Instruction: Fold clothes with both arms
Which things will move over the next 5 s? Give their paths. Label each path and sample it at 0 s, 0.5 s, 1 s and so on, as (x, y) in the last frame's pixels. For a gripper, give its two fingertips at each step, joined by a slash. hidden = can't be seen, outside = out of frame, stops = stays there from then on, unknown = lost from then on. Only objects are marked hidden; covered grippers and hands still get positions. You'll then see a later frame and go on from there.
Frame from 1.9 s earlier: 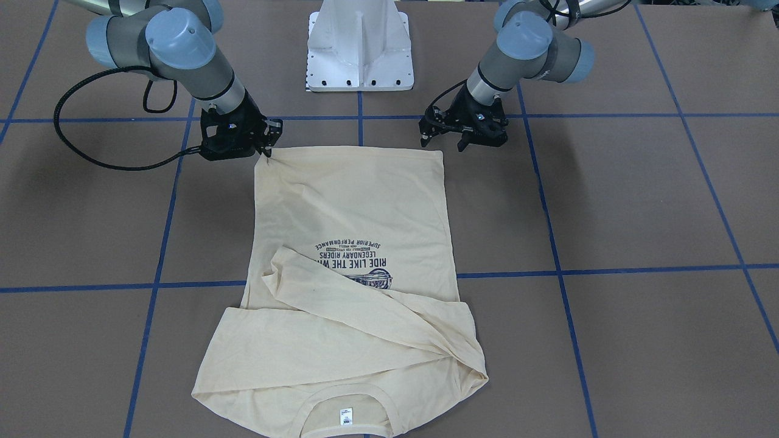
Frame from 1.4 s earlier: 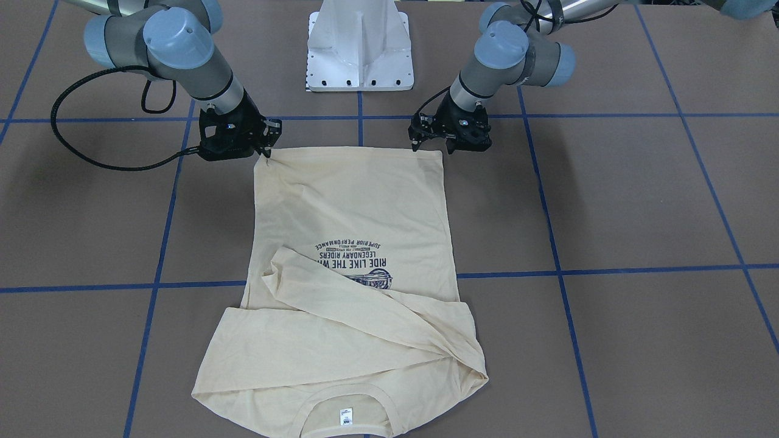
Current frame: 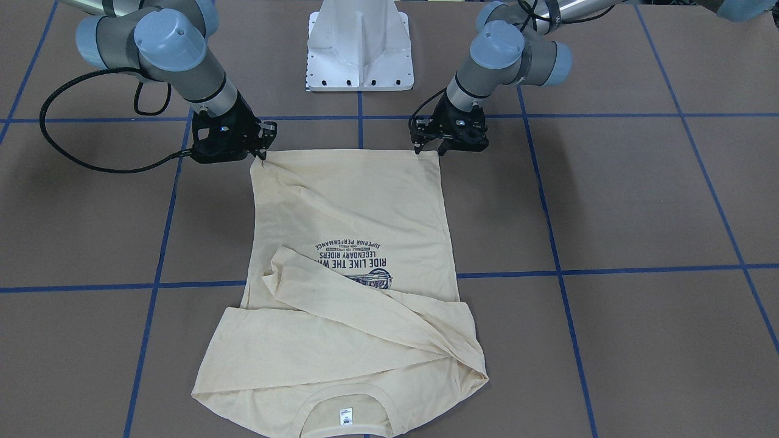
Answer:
cream long-sleeve shirt: (347, 302) (347, 302) (347, 302) (347, 302) (347, 302) (347, 301) (345, 280) (345, 263) (345, 255) (346, 249) (347, 262)
robot's left gripper: (438, 154)/(416, 153) (441, 157)/(419, 155) (440, 158)/(421, 157) (436, 159)/(421, 159) (433, 163)/(428, 163) (431, 161)/(431, 161) (427, 134)/(427, 134) (419, 97)/(418, 97) (415, 87)/(414, 87) (428, 119)/(427, 119) (447, 191)/(446, 191)
robot's right gripper: (264, 157)/(262, 157) (264, 157)/(263, 158) (264, 157)/(263, 158) (264, 157)/(263, 157) (265, 157)/(264, 157) (265, 156)/(264, 157) (265, 141)/(264, 141) (265, 100)/(264, 100) (276, 102)/(275, 102) (274, 151)/(273, 152) (244, 218)/(243, 218)

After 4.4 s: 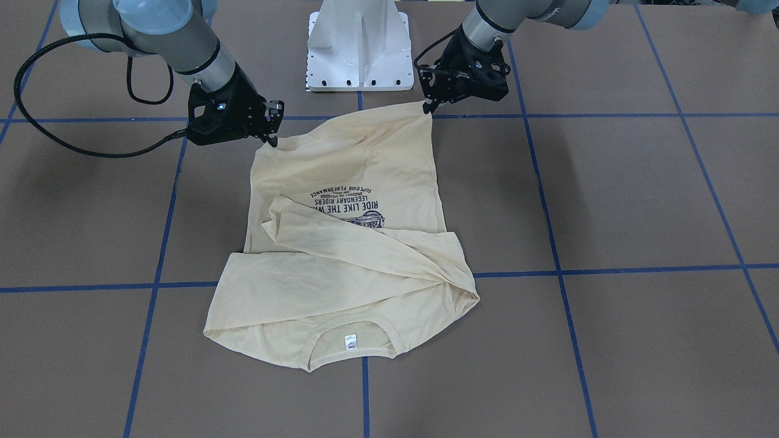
cream long-sleeve shirt: (346, 247) (347, 260) (348, 273) (349, 283) (347, 285) stops
robot's left gripper: (426, 113)/(425, 113) (444, 183)/(443, 183) (463, 239)/(462, 239) (463, 289)/(462, 289) (449, 308)/(448, 308) (453, 318)/(453, 318) (459, 321)/(458, 321) (459, 321)/(458, 321) (451, 320)/(449, 320) (477, 304)/(438, 302) (487, 276)/(441, 273)
robot's right gripper: (275, 142)/(274, 142) (248, 211)/(247, 212) (237, 270)/(235, 270) (247, 329)/(246, 330) (255, 333)/(253, 333) (252, 333)/(251, 333) (243, 337)/(241, 337) (242, 338)/(241, 338) (247, 339)/(245, 339) (267, 326)/(233, 328) (273, 264)/(231, 266)

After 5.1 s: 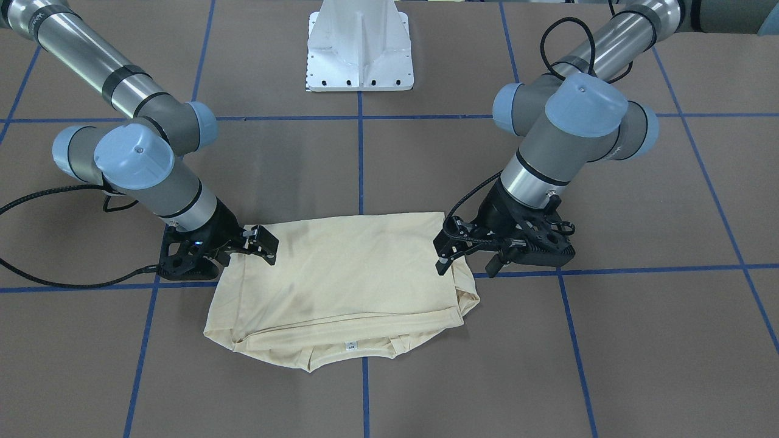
cream long-sleeve shirt: (342, 288) (342, 288) (342, 288) (342, 288) (342, 287) (347, 271) (351, 236) (355, 197) stops
robot's left gripper: (486, 273)/(440, 270) (486, 272)/(439, 269) (490, 273)/(444, 270) (493, 274)/(447, 272) (493, 274)/(447, 272) (494, 274)/(449, 273) (497, 275)/(451, 274) (507, 278)/(461, 275) (513, 275)/(468, 272) (486, 236)/(445, 232) (454, 211)/(418, 210)
robot's right gripper: (277, 252)/(236, 253) (275, 241)/(236, 240) (277, 240)/(240, 237) (274, 237)/(254, 235) (269, 229)/(268, 229) (285, 203)/(284, 203) (320, 147)/(319, 147) (356, 104)/(355, 104) (366, 119)/(349, 117) (338, 180)/(297, 179) (315, 209)/(272, 206)

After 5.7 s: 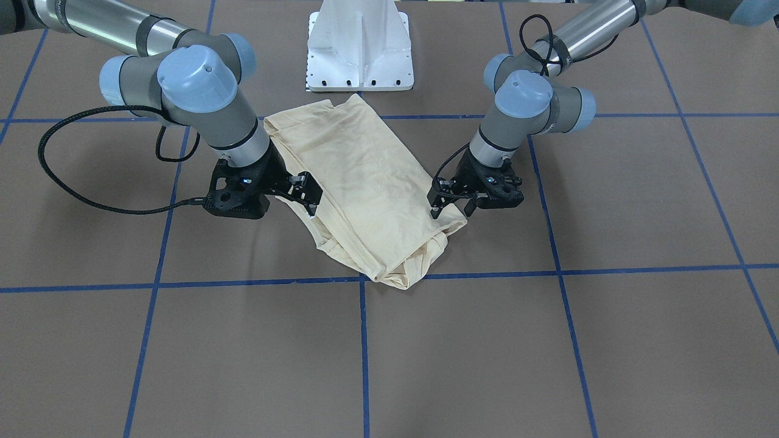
cream long-sleeve shirt: (359, 193) (359, 193) (358, 193) (358, 194) (361, 197) (363, 200) (370, 221) (378, 246) (382, 252) stops
robot's left gripper: (464, 215)/(434, 217) (464, 218)/(439, 220) (457, 219)/(441, 220) (448, 219)/(447, 219) (449, 227)/(448, 227) (442, 249)/(442, 249) (434, 291)/(434, 291) (439, 323)/(439, 323) (465, 336)/(456, 338) (539, 308)/(499, 312) (553, 290)/(513, 291)
robot's right gripper: (313, 212)/(270, 209) (312, 213)/(269, 210) (309, 216)/(266, 212) (306, 219)/(263, 215) (305, 220)/(262, 215) (304, 220)/(261, 215) (306, 219)/(263, 214) (308, 218)/(265, 214) (313, 216)/(271, 213) (330, 204)/(287, 204) (351, 182)/(309, 185)

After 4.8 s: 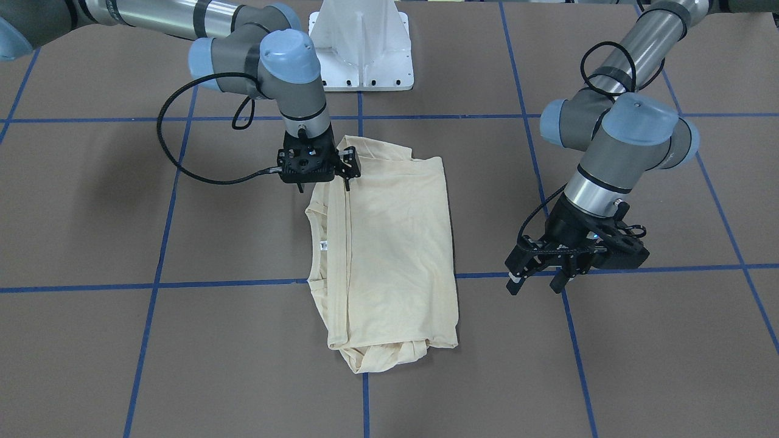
robot's right gripper: (347, 188)/(305, 190) (347, 176)/(307, 179) (343, 174)/(303, 178) (345, 172)/(306, 177) (347, 170)/(308, 176) (345, 168)/(307, 174) (337, 174)/(298, 179) (327, 180)/(286, 184) (319, 184)/(279, 187) (323, 190)/(281, 194) (345, 210)/(303, 215)

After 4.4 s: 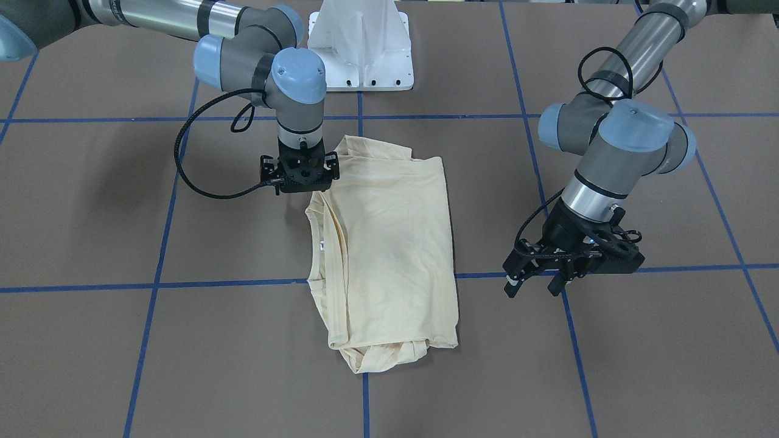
robot's right gripper: (322, 189)/(280, 192) (342, 207)/(300, 212) (347, 226)/(306, 232) (337, 233)/(295, 239) (320, 237)/(277, 243) (300, 234)/(256, 239) (325, 250)/(280, 256) (339, 280)/(295, 289) (335, 281)/(292, 291) (324, 286)/(280, 295) (294, 296)/(247, 304)

